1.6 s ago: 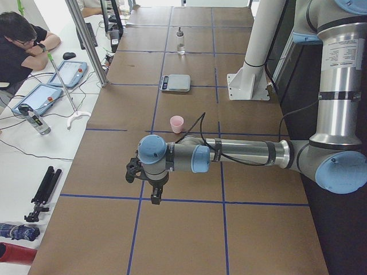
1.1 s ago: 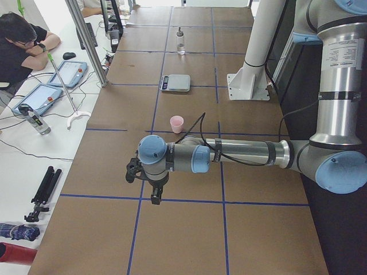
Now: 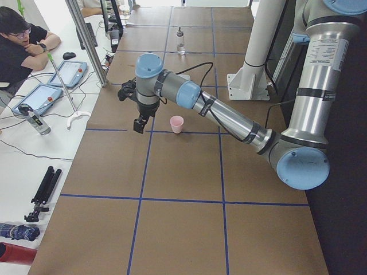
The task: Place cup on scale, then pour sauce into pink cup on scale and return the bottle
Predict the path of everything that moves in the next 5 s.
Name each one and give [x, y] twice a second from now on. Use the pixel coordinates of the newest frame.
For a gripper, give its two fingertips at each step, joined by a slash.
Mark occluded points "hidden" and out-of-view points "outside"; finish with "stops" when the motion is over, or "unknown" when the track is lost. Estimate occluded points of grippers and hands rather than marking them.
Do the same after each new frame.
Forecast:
robot's left gripper: [142, 130]/[153, 115] [149, 109]/[155, 95] [160, 119]/[163, 106] [167, 127]/[168, 114] [173, 128]/[173, 116] [176, 131]/[176, 119] [178, 131]/[178, 120] [178, 132]/[178, 121] [178, 132]/[177, 123] [177, 131]/[177, 125] [178, 127]/[178, 127]
robot's right gripper: [186, 5]/[187, 1] [186, 5]/[187, 1] [186, 5]/[187, 1] [186, 4]/[187, 1] [185, 4]/[187, 1] [185, 4]/[186, 1] [184, 2]/outside [181, 2]/outside [178, 1]/outside [176, 1]/outside [175, 2]/outside

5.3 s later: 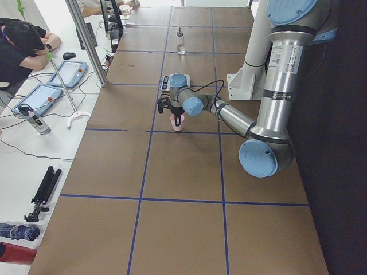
pink cup: [177, 122] [175, 104] [173, 86] [172, 73] [171, 70] [172, 71] [174, 73] [175, 74] stops
robot's left gripper: [178, 124]/[178, 124] [177, 110]/[177, 110] [175, 89]/[175, 88] [173, 75]/[173, 75] [174, 71]/[174, 70] [177, 73]/[177, 73] [176, 76]/[176, 75] [177, 78]/[177, 77] [179, 78]/[179, 78] [181, 79]/[179, 73] [185, 78]/[183, 68]
robot's right gripper: [175, 2]/outside [174, 4]/[177, 2] [177, 10]/[180, 6] [179, 12]/[182, 7] [183, 11]/[185, 7] [185, 12]/[187, 8] [186, 12]/[188, 8] stops

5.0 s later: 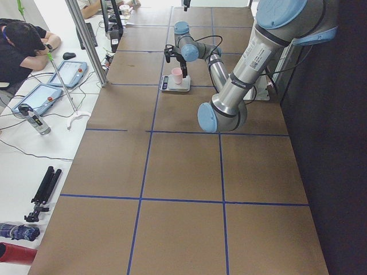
robot's left gripper: [185, 78]/[183, 67] [180, 78]/[180, 67] [172, 82]/[174, 70] [166, 91]/[170, 80] [164, 95]/[168, 84] [162, 99]/[167, 88] [159, 105]/[166, 95] [153, 112]/[162, 102] stops
robot's right gripper: [188, 13]/[190, 9] [191, 21]/[193, 15] [195, 25]/[196, 19] [194, 30]/[194, 25] [193, 39]/[193, 33] [194, 41]/[193, 35] [192, 41]/[192, 34] [191, 43]/[190, 36] [191, 46]/[189, 39] stops

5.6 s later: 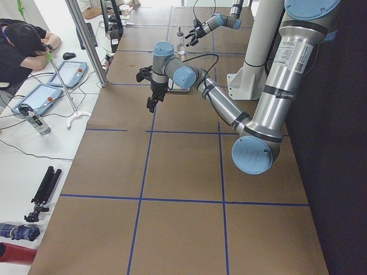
clear glass sauce bottle: [181, 42] [181, 42] [181, 42] [181, 42] [180, 43] [180, 43] [178, 42] [176, 39] [174, 34] [171, 30] [169, 31]
robot's right gripper: [187, 47]/[186, 40] [185, 49]/[185, 42] [184, 48]/[183, 40] [183, 48]/[182, 41] [181, 50]/[181, 42] [180, 51]/[179, 44] [179, 50]/[178, 44] [175, 47]/[175, 41] [172, 41]/[171, 36] [169, 39]/[168, 33] [167, 39]/[167, 32]

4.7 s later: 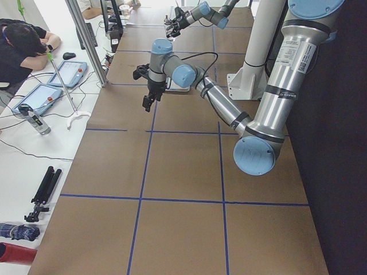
clear glass sauce bottle: [169, 29] [169, 32] [170, 35] [172, 38] [173, 42] [174, 44] [174, 47] [175, 49] stops
robot's left gripper: [148, 111]/[158, 102] [148, 112]/[158, 102] [147, 113]/[157, 103] [135, 122]/[147, 113] [123, 148]/[136, 135] [122, 159]/[138, 148] [124, 167]/[140, 155] [123, 170]/[139, 158] stops
robot's right gripper: [168, 38]/[167, 32] [168, 39]/[166, 32] [169, 44]/[166, 36] [170, 49]/[168, 40] [171, 48]/[169, 39] [173, 50]/[171, 41] [173, 53]/[171, 44] [172, 52]/[171, 44] stops

